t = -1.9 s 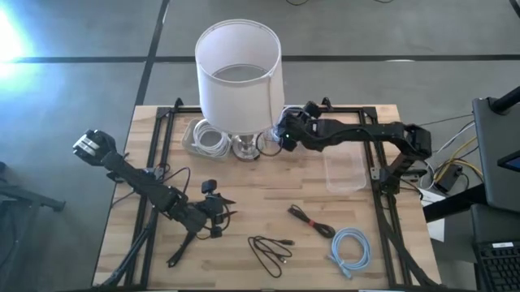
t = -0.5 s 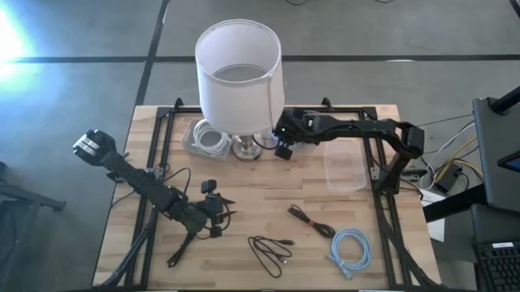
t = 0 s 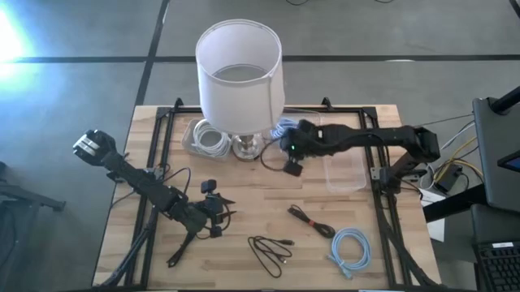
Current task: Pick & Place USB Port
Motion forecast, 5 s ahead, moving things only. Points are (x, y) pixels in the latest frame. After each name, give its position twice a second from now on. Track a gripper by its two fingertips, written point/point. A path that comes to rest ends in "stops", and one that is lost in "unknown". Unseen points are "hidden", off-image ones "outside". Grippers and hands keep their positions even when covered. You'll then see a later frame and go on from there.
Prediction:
coiled light blue cable: (350, 251) (350, 251) (350, 251) (350, 251) (350, 251) (350, 251) (350, 251) (347, 251) (333, 251) (315, 227) (294, 171)
robot's right gripper: (288, 149)/(288, 149) (295, 183)/(295, 183) (304, 222)/(304, 222) (309, 230)/(309, 230) (312, 231)/(313, 229) (341, 245)/(345, 237) (355, 241)/(359, 232) (354, 239)/(357, 233) (341, 247)/(341, 247) (316, 214)/(316, 214) (308, 150)/(308, 150)

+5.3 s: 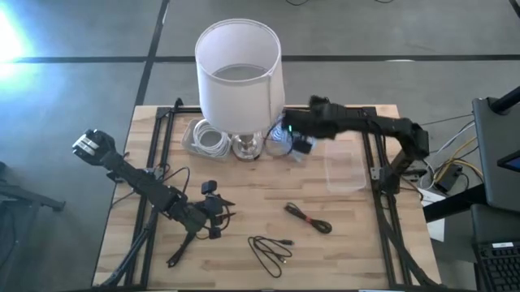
coiled light blue cable: (286, 141) (289, 138) (292, 135) (295, 132) stops
robot's left gripper: (235, 205)/(235, 212) (234, 205)/(236, 212) (234, 205)/(236, 212) (234, 205)/(236, 212) (234, 205)/(236, 212) (234, 205)/(236, 212) (234, 205)/(236, 212) (235, 200)/(237, 207) (236, 197)/(238, 204) stops
robot's right gripper: (305, 123)/(305, 123) (300, 116)/(300, 116) (306, 117)/(306, 117) (303, 121)/(304, 121) (302, 124)/(305, 119) (311, 128)/(315, 122) (323, 172)/(326, 166) (305, 227)/(306, 221) (307, 226)/(308, 220) (309, 224)/(311, 220) (314, 223)/(315, 220)

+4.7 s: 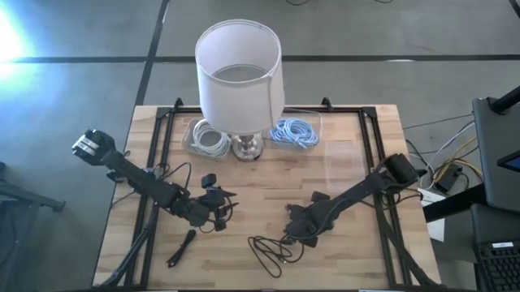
black cable with red tie: (309, 219) (311, 215) (329, 178) (344, 162) (343, 169) stops
loosely looped black cable: (271, 253) (271, 253) (271, 253) (271, 253) (271, 253) (271, 253) (271, 253) (269, 255) (268, 257) (270, 261) (271, 266)
robot's right gripper: (311, 222)/(313, 218) (315, 223)/(315, 222) (325, 180)/(326, 178) (345, 168)/(347, 167) (345, 172)/(349, 170) (337, 172)/(343, 168) (288, 188)/(290, 181) (270, 235)/(271, 228) (266, 243)/(267, 236) (270, 247)/(271, 242) (272, 244)/(272, 240)

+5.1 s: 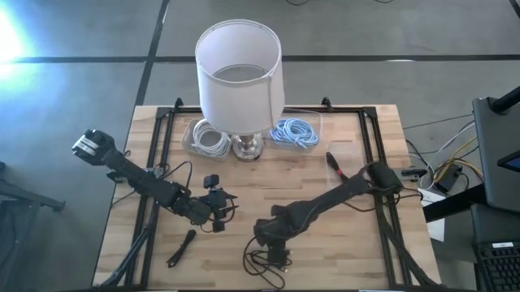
loosely looped black cable: (271, 267) (271, 268) (271, 267) (274, 260) (284, 237) (306, 212) (329, 187) (347, 167) stops
robot's left gripper: (237, 197)/(238, 204) (237, 197)/(238, 204) (236, 198)/(238, 205) (236, 198)/(238, 205) (236, 198)/(237, 205) (236, 198)/(237, 205) (236, 198)/(237, 205) (236, 198)/(237, 205) (236, 198)/(238, 205) (233, 205)/(233, 212) (204, 221)/(207, 227)
robot's right gripper: (272, 244)/(272, 239) (270, 255)/(271, 249) (273, 255)/(274, 248) (272, 252)/(273, 247) (286, 225)/(286, 225) (318, 180)/(318, 180) (347, 160)/(348, 160) (352, 164)/(353, 164) (343, 164)/(348, 161) (299, 170)/(303, 165) (278, 187)/(281, 180)

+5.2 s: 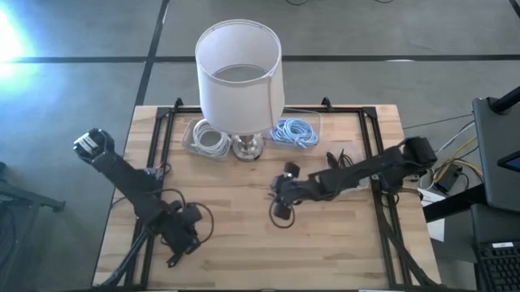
tightly bundled black cable: (181, 248) hidden hidden hidden hidden (225, 197) (227, 200) (227, 201) (260, 188) (303, 174) (337, 165)
robot's left gripper: (195, 228)/(198, 234) (186, 235)/(190, 241) (194, 237)/(195, 240) (219, 214)/(220, 215) (219, 192)/(220, 193) (224, 193)/(225, 194) (229, 196)/(229, 197) stops
robot's right gripper: (269, 193)/(271, 186) (257, 204)/(258, 197) (256, 202)/(257, 195) (246, 207)/(246, 200) (230, 200)/(230, 193) (222, 204)/(222, 196) (222, 203)/(222, 196) (226, 200)/(226, 198) (250, 194)/(251, 191) (315, 176)/(316, 174) (346, 168)/(348, 167)

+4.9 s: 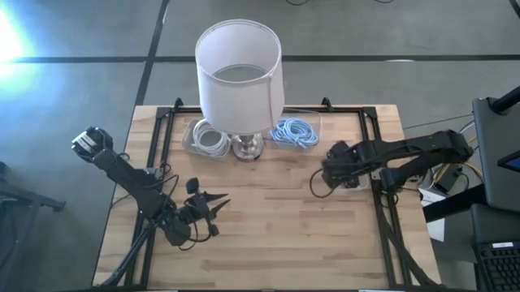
robot's left gripper: (227, 194)/(229, 197) (229, 196)/(230, 200) (228, 195)/(230, 198) (211, 179)/(212, 183) (209, 214)/(207, 218) (207, 182)/(206, 186) (200, 166)/(200, 170) (202, 159)/(203, 163) (202, 155)/(203, 159) stops
robot's right gripper: (340, 168)/(342, 166) (345, 172)/(347, 171) (338, 173)/(345, 169) (310, 178)/(312, 170) (303, 212)/(298, 205) (314, 193)/(311, 186) (321, 190)/(319, 185) (327, 191)/(325, 186) (329, 172)/(329, 167) (329, 165)/(329, 161) (329, 165)/(329, 161)

